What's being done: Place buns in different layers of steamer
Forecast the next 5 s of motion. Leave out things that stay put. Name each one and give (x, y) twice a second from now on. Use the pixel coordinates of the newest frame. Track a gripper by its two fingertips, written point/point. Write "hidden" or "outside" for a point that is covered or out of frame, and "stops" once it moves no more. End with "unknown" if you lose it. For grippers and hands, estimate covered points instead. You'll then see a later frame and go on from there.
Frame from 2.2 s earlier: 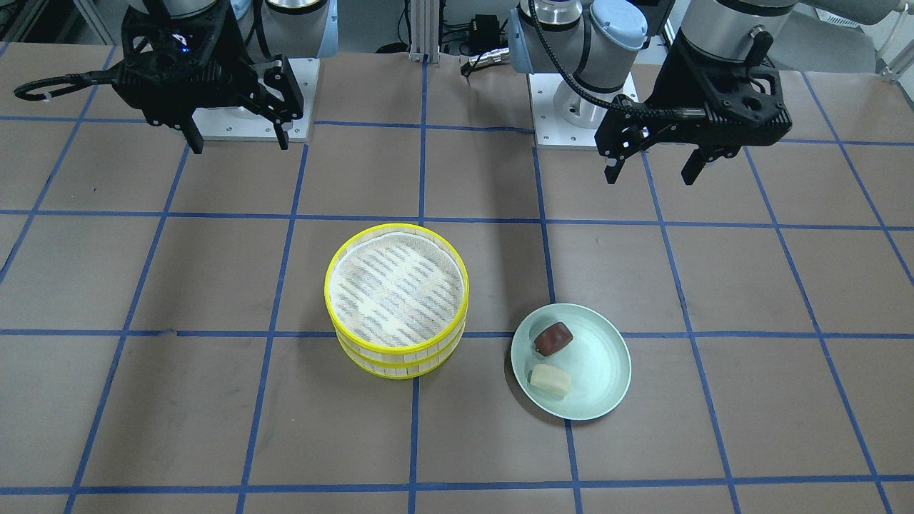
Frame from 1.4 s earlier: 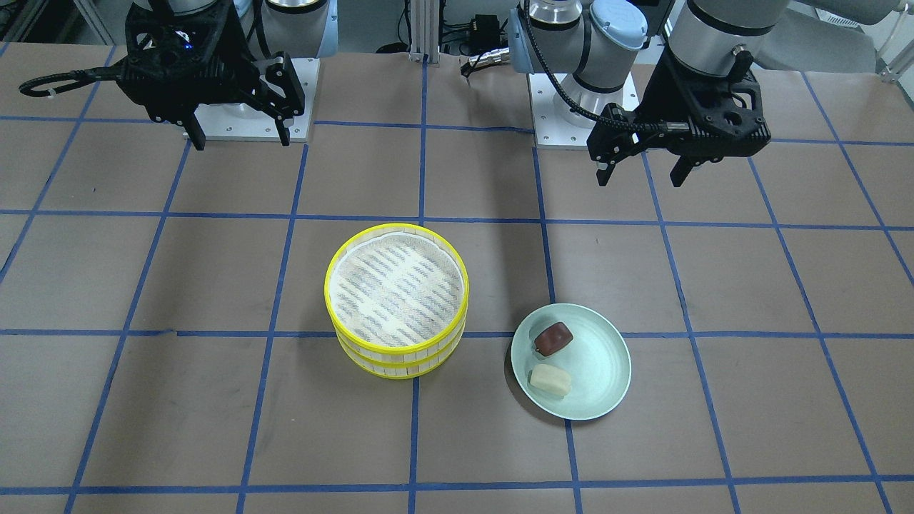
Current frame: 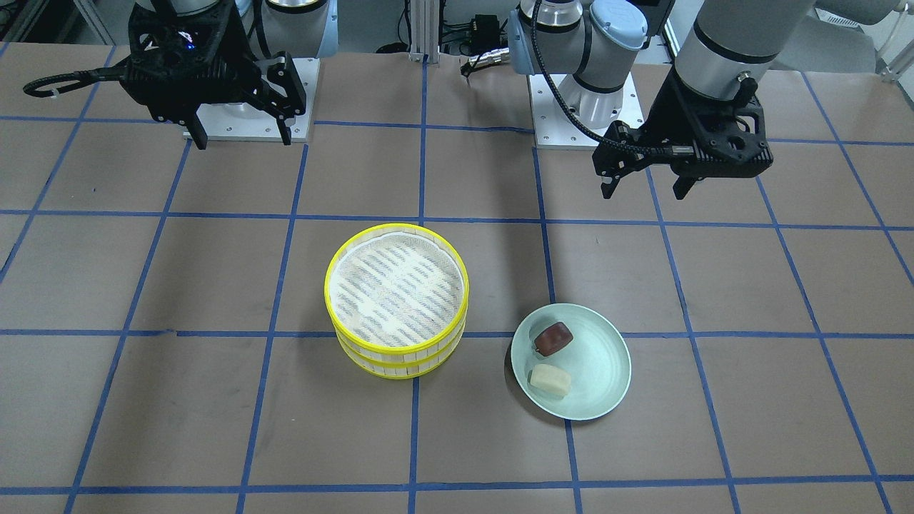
yellow-rimmed steamer layer with white liner: (397, 293) (397, 293) (397, 293) (396, 292) (391, 291) (386, 290) (350, 239) (298, 161) (239, 134) (212, 131) (211, 130)
white bun: (550, 380) (550, 380) (550, 380) (550, 380) (550, 380) (550, 380) (522, 370) (479, 355) hidden hidden hidden
robot's left gripper: (672, 196)/(606, 196) (670, 239)/(605, 236) (657, 330)/(594, 322) (615, 387)/(562, 376) (586, 390)/(536, 377) (571, 382)/(538, 374) (564, 382)/(555, 381) (500, 353)/(493, 353) (420, 310)/(414, 310) (405, 286)/(382, 287) (468, 305)/(414, 305)
robot's right gripper: (286, 144)/(210, 147) (296, 154)/(225, 157) (320, 235)/(260, 238) (331, 262)/(277, 265) (335, 277)/(293, 280) (318, 285)/(311, 286) (286, 260)/(280, 261) (210, 142)/(203, 142) (145, 125)/(139, 125) (120, 122)/(113, 122) (120, 122)/(113, 122)

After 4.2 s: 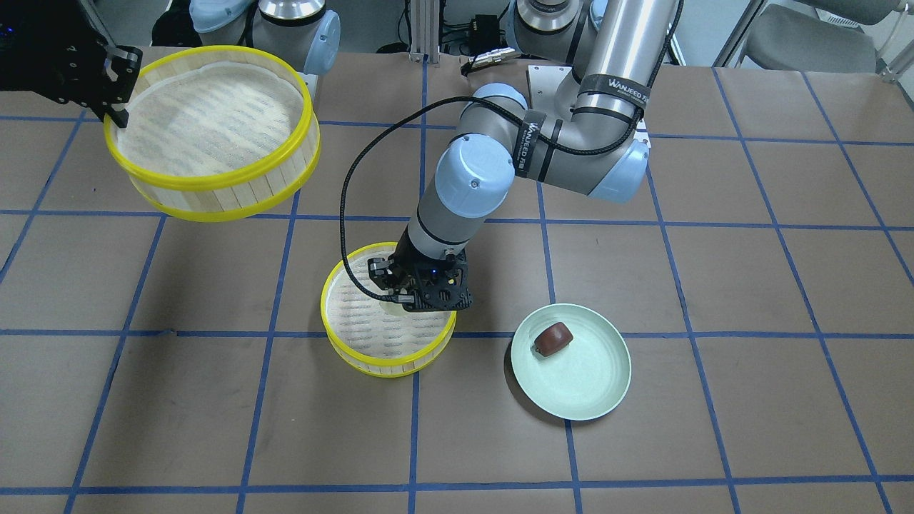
yellow-rimmed steamer layer with white liner: (213, 131) (212, 130) (211, 129) (211, 127) (214, 125) (216, 123) (218, 122) (221, 126) (225, 136) (229, 146) (273, 189)
brown bun: (553, 338) (553, 338) (553, 338) (553, 338) (553, 338) (553, 338) (553, 338) (559, 336) (572, 331) (585, 326) (547, 300)
robot's left gripper: (404, 295)/(394, 295) (416, 285)/(378, 286) (517, 323)/(463, 322) (600, 338)/(545, 337) (596, 321)/(548, 333) (582, 322)/(537, 338) (578, 330)/(535, 345) (563, 337)/(550, 341) (594, 340)/(582, 344) (598, 329)/(590, 331) (538, 286)/(530, 289)
robot's right gripper: (125, 124)/(118, 124) (120, 122)/(113, 122) (120, 123)/(114, 123) (122, 122)/(115, 122) (126, 121)/(119, 121) (129, 117)/(122, 118) (130, 117)/(124, 118) (132, 118)/(125, 118) (131, 118)/(125, 118) (141, 132)/(135, 132) (212, 204)/(206, 205)

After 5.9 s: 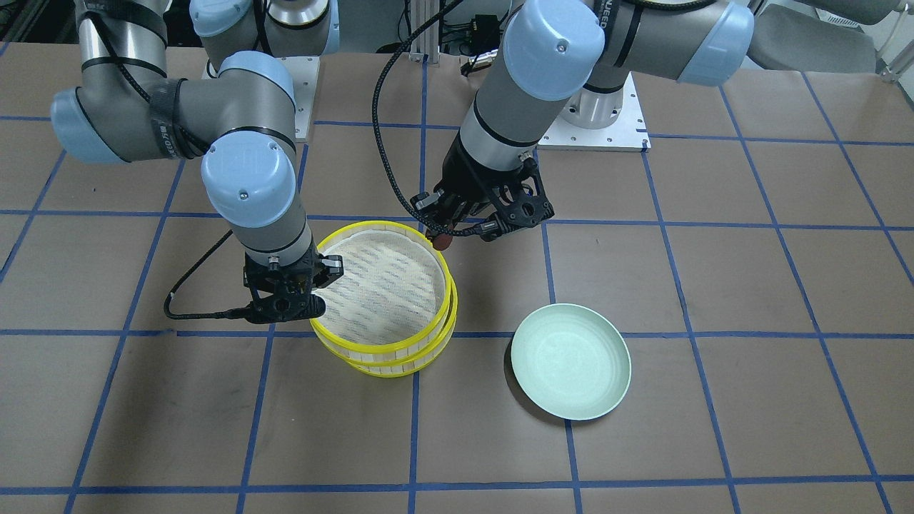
brown bun: (443, 238) (437, 253) (430, 268) (412, 276) (381, 276) (357, 276) stops
robot's left gripper: (442, 233)/(435, 236) (427, 268)/(419, 271) (431, 271)/(409, 279) (449, 258)/(398, 277) (504, 265)/(449, 280) (609, 235)/(545, 242) (679, 195)/(607, 195) (690, 172)/(617, 170) (681, 167)/(610, 165) stops
robot's right gripper: (307, 290)/(302, 291) (314, 296)/(309, 297) (321, 294)/(316, 295) (333, 287)/(289, 293) (300, 202)/(229, 209) (286, 136)/(210, 141) stops

